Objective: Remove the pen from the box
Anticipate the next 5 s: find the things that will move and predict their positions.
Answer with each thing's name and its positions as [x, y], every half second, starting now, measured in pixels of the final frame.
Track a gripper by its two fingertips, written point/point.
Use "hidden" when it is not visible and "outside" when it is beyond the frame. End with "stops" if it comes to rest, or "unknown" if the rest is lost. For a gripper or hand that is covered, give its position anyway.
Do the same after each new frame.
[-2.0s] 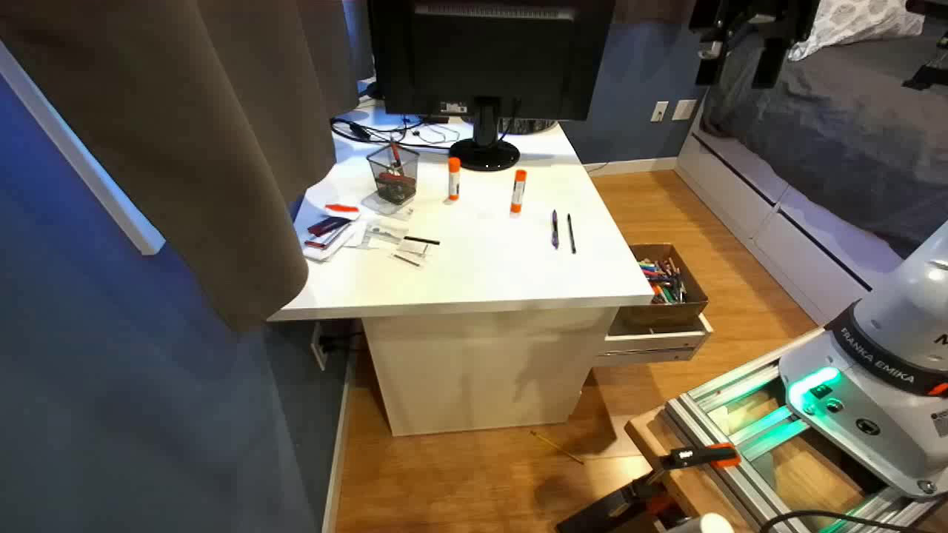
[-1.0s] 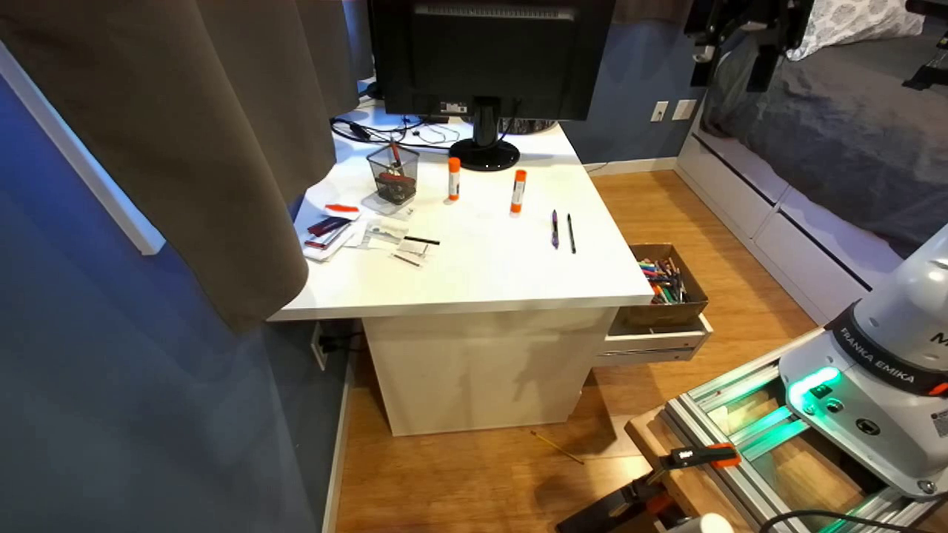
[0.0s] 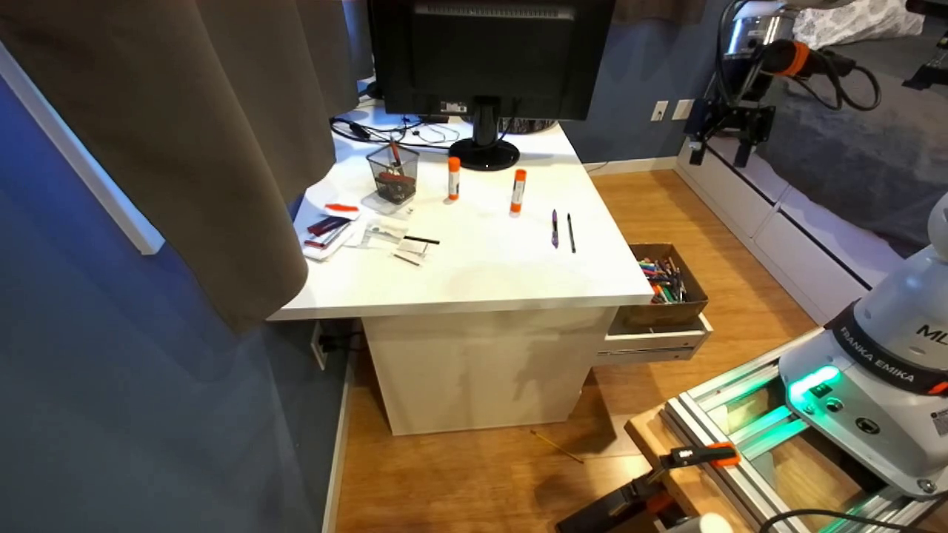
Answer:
gripper: [739, 166]/[699, 164] [719, 199]/[681, 202] [714, 205]/[676, 209] [710, 204]/[673, 208] [702, 219]/[666, 222] [682, 231]/[649, 233] [678, 241]/[646, 243] [678, 242]/[647, 244] [673, 249]/[644, 252] [662, 254]/[643, 256] [657, 254]/[641, 256]

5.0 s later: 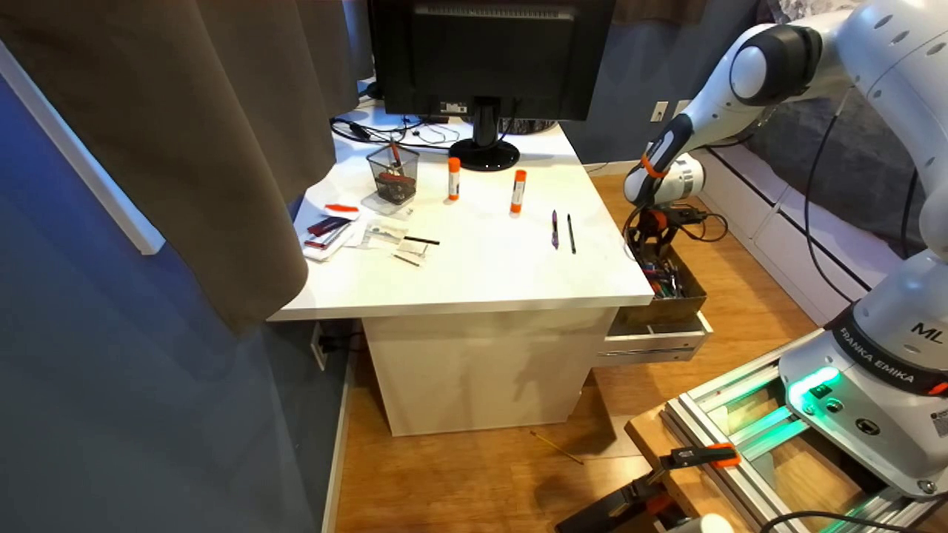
small pink eraser-like item: [647, 271] [647, 271] [646, 272] [645, 272] [644, 270] [646, 262] [656, 234] [661, 216] [652, 200] [632, 178] [607, 160]
gripper: [657, 254]/[641, 256] [658, 254]/[641, 256] [657, 254]/[641, 256] [658, 261]/[642, 263] [652, 263]/[648, 264] [660, 258]/[656, 258] [669, 242]/[665, 242] [668, 214]/[664, 215] [659, 205]/[656, 206] [650, 195]/[647, 197] [612, 162]/[609, 164]

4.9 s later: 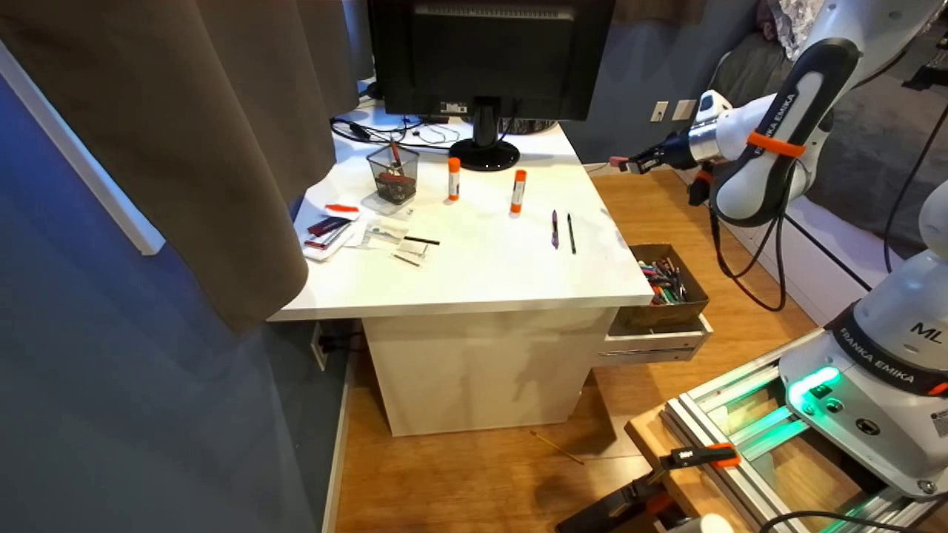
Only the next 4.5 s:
small pink eraser-like item: [618, 161] [583, 158] [568, 164] [559, 178] [557, 204] stops
gripper: [623, 165]/[620, 168] [585, 161]/[582, 163] [572, 167]/[570, 169] [564, 177]/[562, 179] [560, 183]/[553, 189] [570, 184]/[556, 198] [586, 186]/[572, 203] [620, 210]/[605, 226] [653, 187]/[634, 200] [690, 156]/[667, 170]

